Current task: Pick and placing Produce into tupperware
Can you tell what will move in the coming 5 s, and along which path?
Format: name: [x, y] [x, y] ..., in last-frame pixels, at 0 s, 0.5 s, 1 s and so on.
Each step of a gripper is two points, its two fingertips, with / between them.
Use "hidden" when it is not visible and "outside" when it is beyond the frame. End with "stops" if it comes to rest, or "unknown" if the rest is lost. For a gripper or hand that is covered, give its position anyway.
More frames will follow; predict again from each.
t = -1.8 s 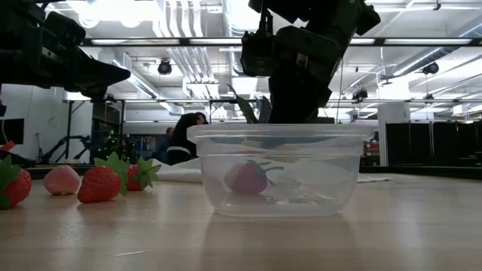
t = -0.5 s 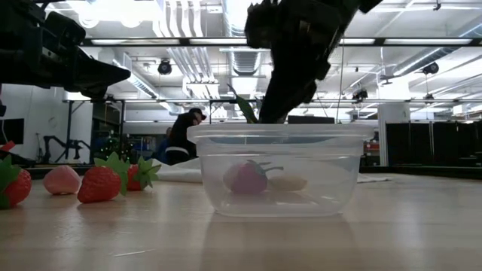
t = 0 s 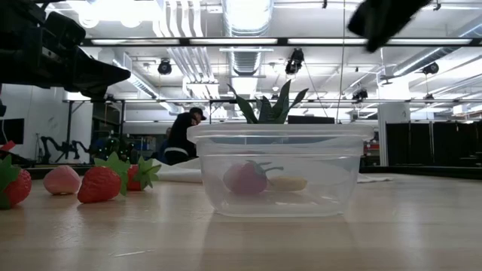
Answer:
dark cherry: hidden hidden hidden hidden hidden hidden hidden hidden hidden [445, 115] [417, 99]
robot's right gripper: [378, 43]/[368, 53] [480, 43]/[455, 54] outside outside outside outside outside outside outside [417, 111]/[417, 111] [386, 92]/[386, 92]

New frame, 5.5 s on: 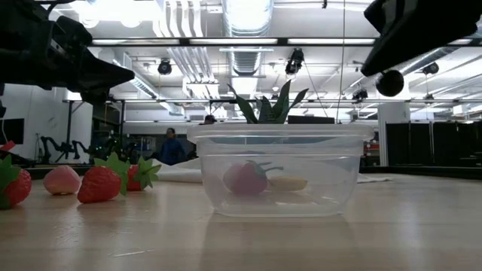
dark cherry: [389, 83] [348, 71] [302, 86] [294, 118] [287, 150] [285, 176] [285, 181] stops
robot's right gripper: [364, 73]/[364, 73] [327, 51]/[327, 51] [283, 72]/[283, 72] [271, 124]/[271, 124] [263, 138]/[263, 138] [262, 140]/[259, 140] [290, 53]/[285, 56] outside [417, 1]/[406, 9] [382, 36]/[377, 41] [382, 44]/[377, 48]

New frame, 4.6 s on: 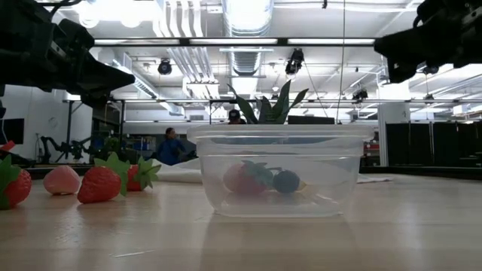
robot's left gripper: [131, 84]/[131, 84] [131, 85]/[131, 85] [132, 89]/[132, 89] [132, 89]/[132, 89] [132, 87]/[132, 87] [134, 58]/[134, 58] [134, 49]/[134, 49] [135, 55]/[135, 55] [139, 54]/[135, 54] [141, 88]/[133, 87] [125, 122]/[120, 118]
robot's right gripper: [380, 43]/[375, 48] [386, 46]/[381, 50] [388, 60]/[382, 64] [377, 76]/[377, 76] stops

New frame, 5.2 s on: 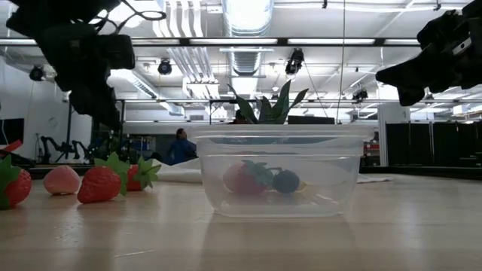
red strawberry: hidden hidden hidden hidden hidden hidden hidden hidden hidden [163, 146] [186, 123]
robot's left gripper: [119, 123]/[117, 116] [102, 151]/[109, 144] [106, 166]/[114, 161] [115, 163]/[124, 157] [117, 169]/[126, 164] [117, 167]/[125, 162] [118, 167]/[125, 163] [120, 166]/[120, 166] [121, 164]/[121, 164] [137, 147]/[137, 147] [178, 96]/[178, 96]

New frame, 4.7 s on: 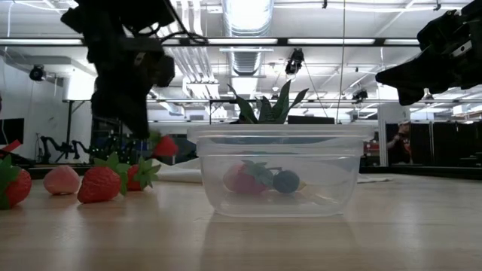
dark cherry: [285, 181] [285, 181] [285, 181] [285, 181] [291, 181] [302, 181] stops
red strawberry: [163, 146] [202, 108] [241, 71] [258, 108] [268, 141] [274, 172] [275, 178] stops
robot's left gripper: [148, 133]/[148, 133] [198, 71]/[198, 71] [216, 66]/[216, 66] [238, 98]/[238, 98] [241, 111]/[241, 111] [241, 113]/[241, 107] [200, 119]/[196, 111] [173, 146]/[167, 145] [165, 159]/[160, 159] [166, 160]/[160, 160] [163, 172]/[157, 172]

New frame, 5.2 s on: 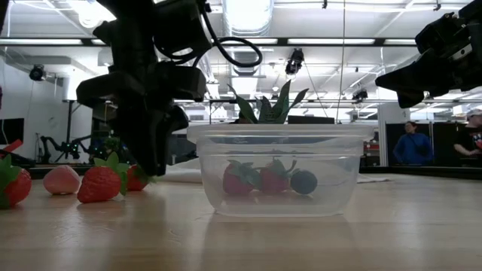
red strawberry: [139, 176] [139, 176] [136, 176] [136, 170] [156, 149] [206, 101] [233, 96] [244, 119] [242, 135] [242, 156] [249, 180]
robot's left gripper: [163, 172]/[157, 172] [162, 172]/[156, 172] [154, 173]/[154, 173] [155, 170]/[155, 170] [169, 148]/[169, 148] [215, 89]/[215, 89] [249, 41]/[249, 41] [257, 99]/[257, 99] [251, 108]/[251, 108] [256, 108]/[250, 104] [221, 98]/[212, 89]

